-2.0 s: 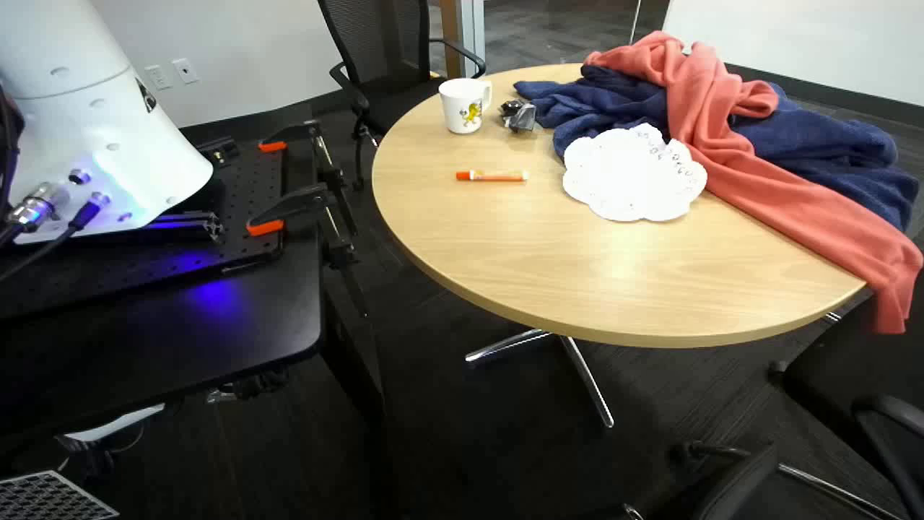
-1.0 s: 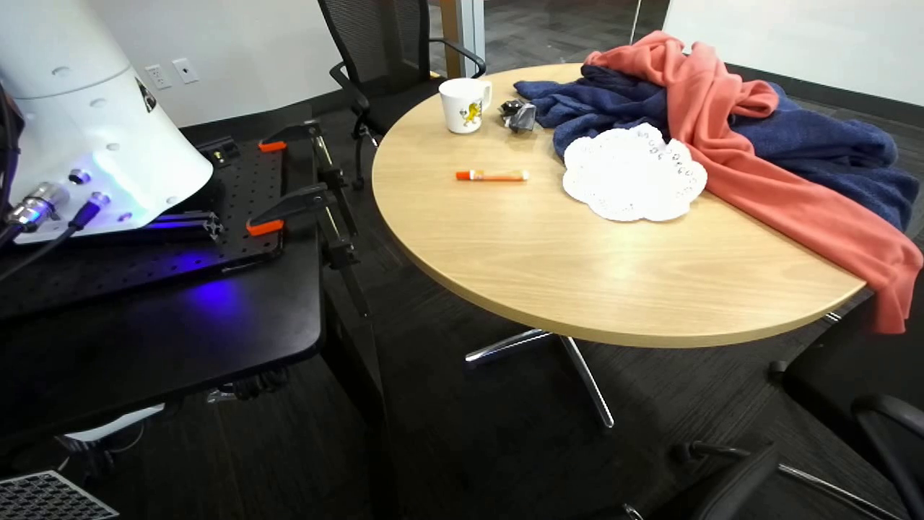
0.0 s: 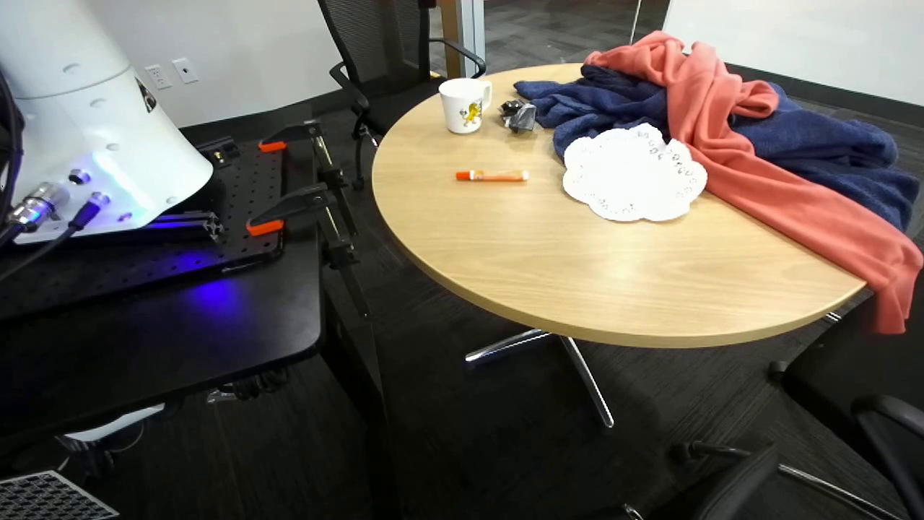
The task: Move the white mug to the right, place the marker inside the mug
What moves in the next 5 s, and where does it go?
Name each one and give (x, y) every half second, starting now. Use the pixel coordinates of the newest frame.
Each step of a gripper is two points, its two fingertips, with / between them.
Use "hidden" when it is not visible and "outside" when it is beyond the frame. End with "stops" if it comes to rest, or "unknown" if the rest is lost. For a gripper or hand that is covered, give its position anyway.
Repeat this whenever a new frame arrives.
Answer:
gripper: (429, 6)/outside (428, 8)/outside (429, 13)/outside (439, 33)/(427, 17) (461, 57)/(450, 42) (478, 73)/(464, 58) (476, 91)/(462, 76) (474, 95)/(461, 80) (475, 103)/(462, 88) (477, 111)/(466, 94) (476, 115)/(471, 107)

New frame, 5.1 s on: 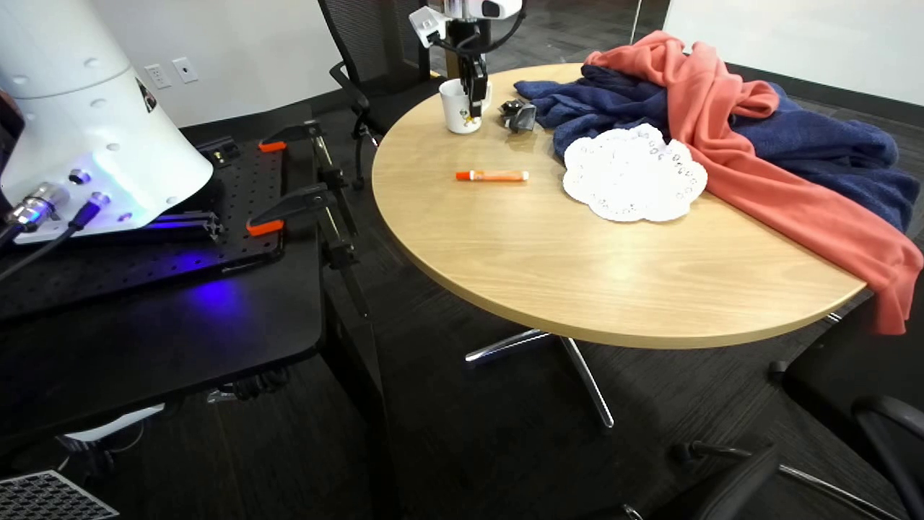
white mug with yellow print: (465, 105) (469, 105) (479, 106) (519, 107) (582, 106) (625, 125) (620, 163) (603, 187) (594, 203) (598, 216) (605, 223)
gripper: (476, 115)/(471, 108) (474, 114)/(472, 111) (475, 114)/(474, 111) (519, 110)/(518, 108) (577, 104)/(578, 101) (611, 132)/(616, 128) (593, 171)/(599, 167) (575, 196)/(582, 193) (566, 203)/(573, 200) (569, 225)/(576, 222) (576, 230)/(590, 224)

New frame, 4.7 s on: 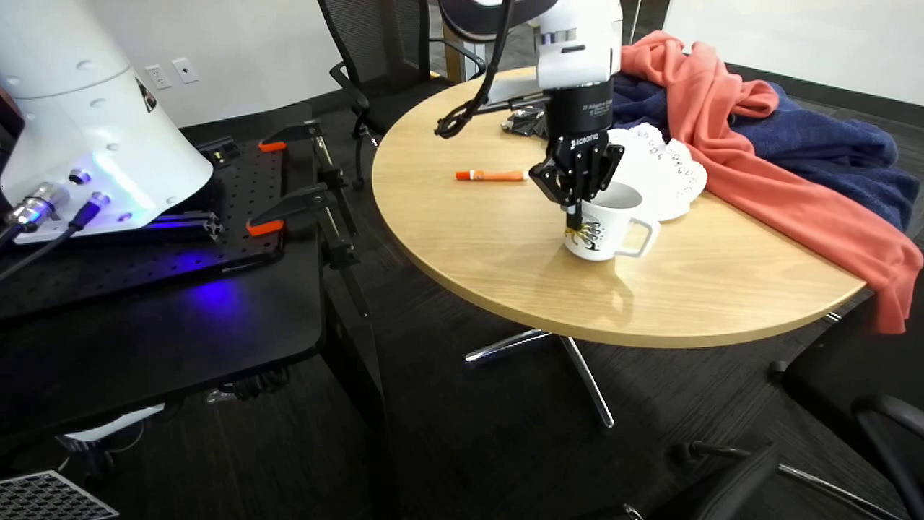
gripper: (576, 227)/(583, 224) (574, 231)/(595, 221) (562, 226)/(609, 203) (565, 200)/(614, 168) (544, 160)/(575, 125) (509, 140)/(521, 110) (481, 151)/(486, 125) (476, 159)/(479, 133) (481, 154)/(484, 128) (493, 161)/(494, 135) (501, 174)/(501, 149)

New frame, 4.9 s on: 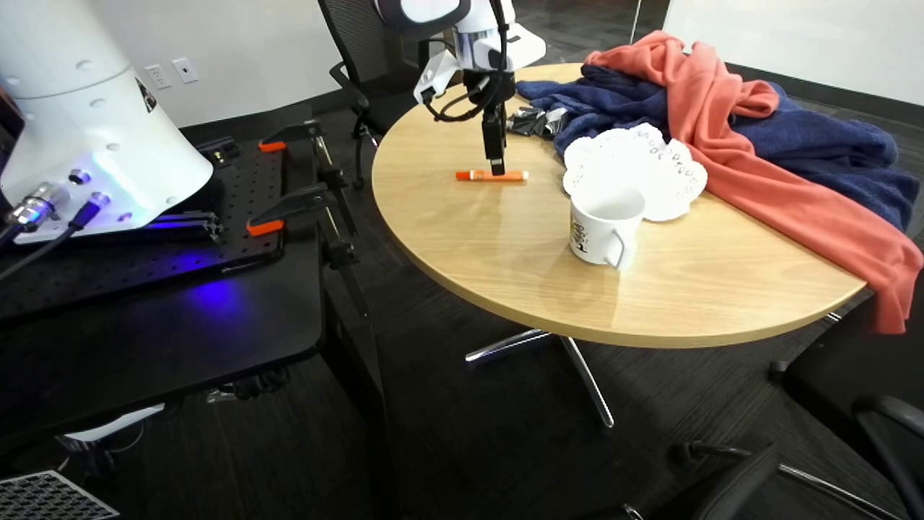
orange marker: (492, 176) (492, 176) (496, 171) (500, 166) (506, 155) (518, 108) (524, 70) (536, 53) (558, 56) (584, 55) (610, 61)
gripper: (500, 173)/(500, 147) (504, 183)/(505, 158) (505, 189)/(506, 171) (510, 183)/(510, 178) (525, 159)/(525, 154) (541, 107)/(540, 102) (552, 67)/(550, 63) (549, 53)/(546, 50) (576, 56)/(575, 53) (604, 49)/(605, 47) (633, 44)/(636, 41)

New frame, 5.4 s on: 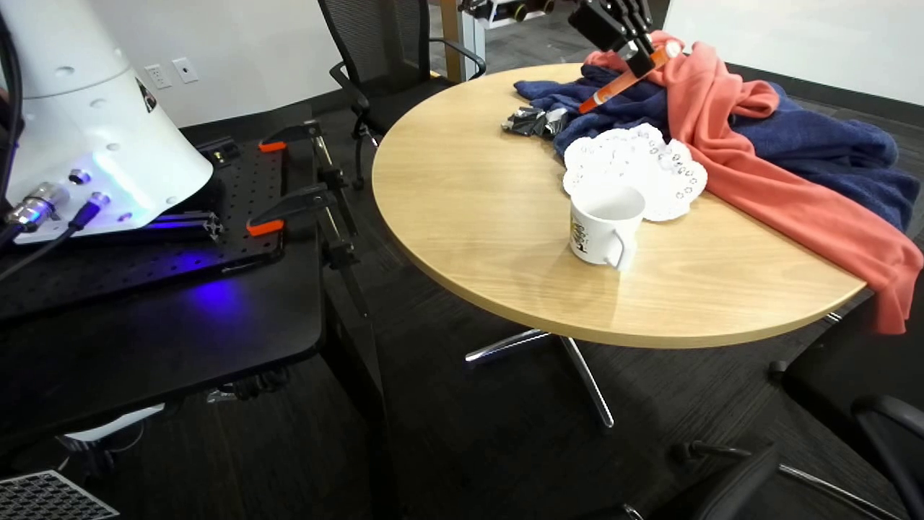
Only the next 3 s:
orange marker: (630, 78) (646, 105) (654, 127) (650, 144) (628, 177) (598, 226) (601, 227)
gripper: (648, 69)/(653, 65) (663, 98)/(672, 93) (669, 120)/(679, 116) (665, 134)/(676, 131) (651, 150)/(665, 147) (637, 142)/(681, 132) (675, 75)/(708, 73)

